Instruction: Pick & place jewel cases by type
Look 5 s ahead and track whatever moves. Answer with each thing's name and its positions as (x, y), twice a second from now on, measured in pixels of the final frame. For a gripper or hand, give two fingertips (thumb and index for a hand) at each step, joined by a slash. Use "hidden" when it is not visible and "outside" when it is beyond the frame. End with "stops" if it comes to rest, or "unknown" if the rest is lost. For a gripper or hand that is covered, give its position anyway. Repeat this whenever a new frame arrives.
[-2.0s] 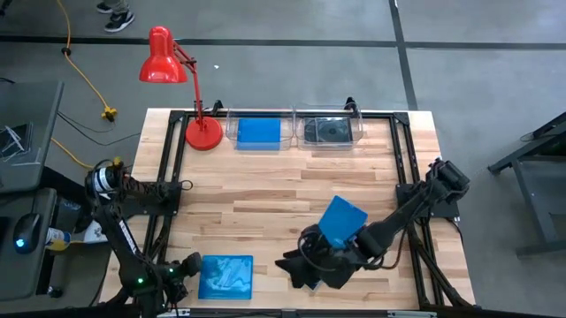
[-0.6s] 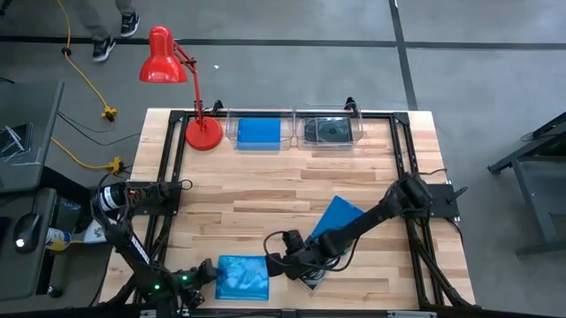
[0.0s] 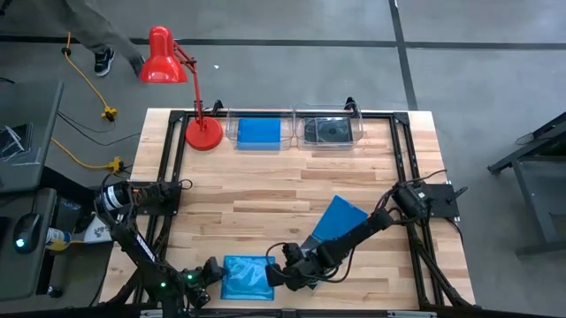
blue jewel case: (248, 277) (253, 277) (249, 279) (246, 277) (244, 269) (248, 259) (250, 226) (224, 163) (205, 156) (187, 192) (142, 285)
black jewel case: (12, 141) (12, 141) (27, 139) (51, 115) (91, 62) (103, 40) (81, 35) hidden hidden hidden hidden
hand on the left: outside (9, 102)/(23, 115) (30, 127)/(47, 135) (57, 121)/(75, 127) (100, 70)/(112, 76) (109, 46)/(118, 51) (80, 33)/(88, 39) (55, 3)/(64, 6) outside outside outside
robot's left gripper: (228, 272)/(223, 276) (237, 270)/(232, 276) (241, 270)/(235, 276) (241, 269)/(238, 272) (238, 261)/(236, 263) (241, 252)/(240, 254) (246, 216)/(246, 219) (208, 146)/(211, 152) (202, 142)/(204, 150) (195, 176)/(194, 185) (161, 278)/(156, 285)
robot's right gripper: (270, 280)/(280, 279) (268, 280)/(278, 279) (259, 279)/(268, 278) (260, 283)/(269, 281) (264, 287)/(273, 284) (279, 265)/(289, 259) (288, 256)/(297, 249) (308, 254)/(316, 243) (312, 249)/(319, 237) (313, 251)/(320, 239) (314, 254)/(321, 241)

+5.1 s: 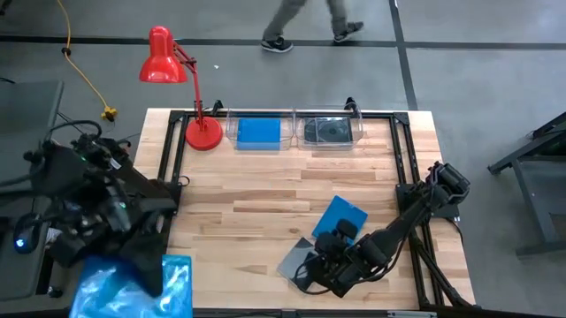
blue jewel case: (132, 306) (132, 314) (174, 271) (216, 175) (240, 94) (266, 120) (277, 131) (282, 133) (269, 113) (265, 116) (263, 119)
robot's left gripper: (158, 293)/(153, 299) outside (194, 265)/(195, 272) (202, 126)/(208, 133) (227, 75)/(229, 80) (255, 106)/(254, 110) (270, 118)/(268, 122) (277, 121)/(275, 125) (258, 101)/(257, 105) (256, 108)/(254, 111) (257, 111)/(255, 113)
robot's right gripper: (315, 254)/(321, 241) (317, 257)/(323, 244) (317, 258)/(323, 245) (319, 253)/(326, 241) (319, 247)/(328, 236) (315, 239)/(325, 230) (312, 233)/(322, 224) (312, 233)/(323, 224) (310, 227)/(321, 219) (308, 222)/(319, 215) (307, 222)/(318, 216)

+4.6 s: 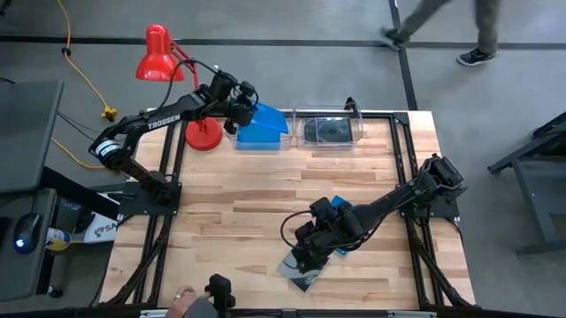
hand on the right: (203, 311)/(209, 294) (202, 310)/(210, 290) (201, 309)/(210, 286) (200, 307)/(211, 282) (205, 310)/(216, 285) (210, 312)/(221, 288) (204, 309)/(213, 283) (208, 311)/(216, 286) (216, 315)/(221, 297) (220, 316)/(218, 309) outside
robot's left gripper: (257, 108)/(255, 111) (257, 111)/(255, 113) (255, 105)/(253, 107) (256, 107)/(252, 111) (257, 106)/(251, 112) (263, 111)/(256, 117) (251, 99)/(244, 106) (260, 103)/(253, 109) (267, 96)/(261, 102) (277, 84)/(273, 92) (287, 74)/(288, 84)

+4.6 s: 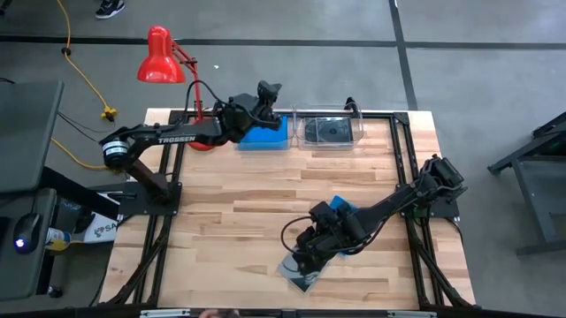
robot's left gripper: (280, 84)/(277, 92) (285, 69)/(287, 80) (267, 74)/(274, 89) (241, 109)/(247, 126) (253, 172)/(254, 188) (269, 223)/(269, 236) (265, 239)/(263, 251) (265, 255)/(260, 265) (266, 260)/(261, 270) (263, 266)/(258, 276) (264, 266)/(259, 277)
robot's right gripper: (308, 227)/(319, 219) (314, 230)/(324, 222) (319, 231)/(329, 221) (352, 203)/(361, 193) (363, 197)/(374, 188) (356, 223)/(367, 215) (341, 259)/(352, 253) (328, 269)/(341, 265) (322, 262)/(335, 258) stops

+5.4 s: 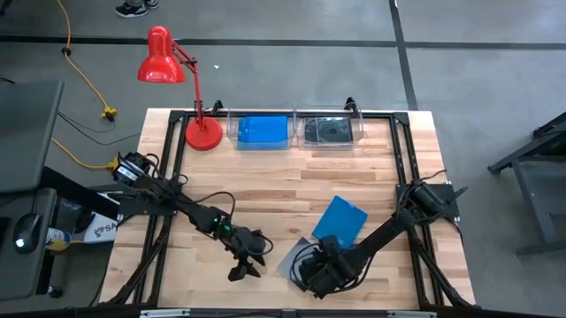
black jewel case: (303, 265) (299, 263) (294, 261) (291, 261) (290, 262) (288, 263) (288, 263) (288, 263) (289, 259) (291, 252) (292, 250)
robot's left gripper: (264, 266)/(260, 277) (267, 259)/(267, 270) (267, 266)/(268, 276) (267, 265)/(268, 275) (268, 263)/(268, 273) (266, 262)/(267, 272) (267, 261)/(267, 271) (267, 260)/(268, 270) (269, 259)/(269, 269) stops
robot's right gripper: (320, 261)/(332, 258) (318, 259)/(330, 256) (310, 253)/(322, 250) (299, 248)/(311, 246) (300, 255)/(311, 253) (293, 259)/(304, 257) (290, 257)/(301, 255) (289, 256)/(300, 254) (280, 252)/(291, 250) (273, 250)/(284, 247) (281, 250)/(289, 247)

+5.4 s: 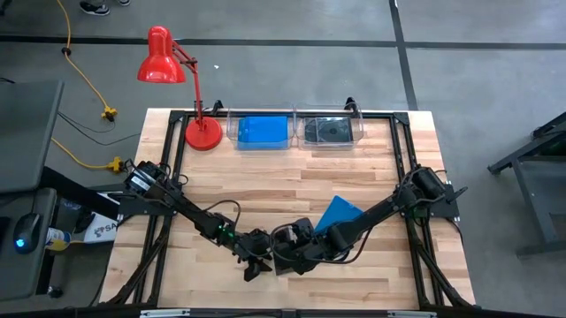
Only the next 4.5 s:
black jewel case: (292, 250) (297, 254) (302, 258) (302, 244) (316, 205) (333, 159) (350, 133) (348, 130) (342, 115) (337, 104)
robot's left gripper: (271, 258)/(271, 268) (271, 259)/(270, 270) (276, 243)/(275, 254) (268, 222)/(267, 234) (262, 211)/(263, 223) (265, 211)/(267, 223) (263, 217)/(267, 228) (266, 222)/(271, 232) (270, 214)/(275, 224) (284, 200)/(284, 211)
robot's right gripper: (285, 248)/(289, 247) (290, 252)/(290, 252) (298, 258)/(299, 257) (307, 247)/(308, 247) (324, 208)/(324, 207) (345, 171)/(345, 171) (361, 145)/(361, 145) (351, 143)/(352, 142) (341, 125)/(341, 125) (336, 110)/(337, 109)

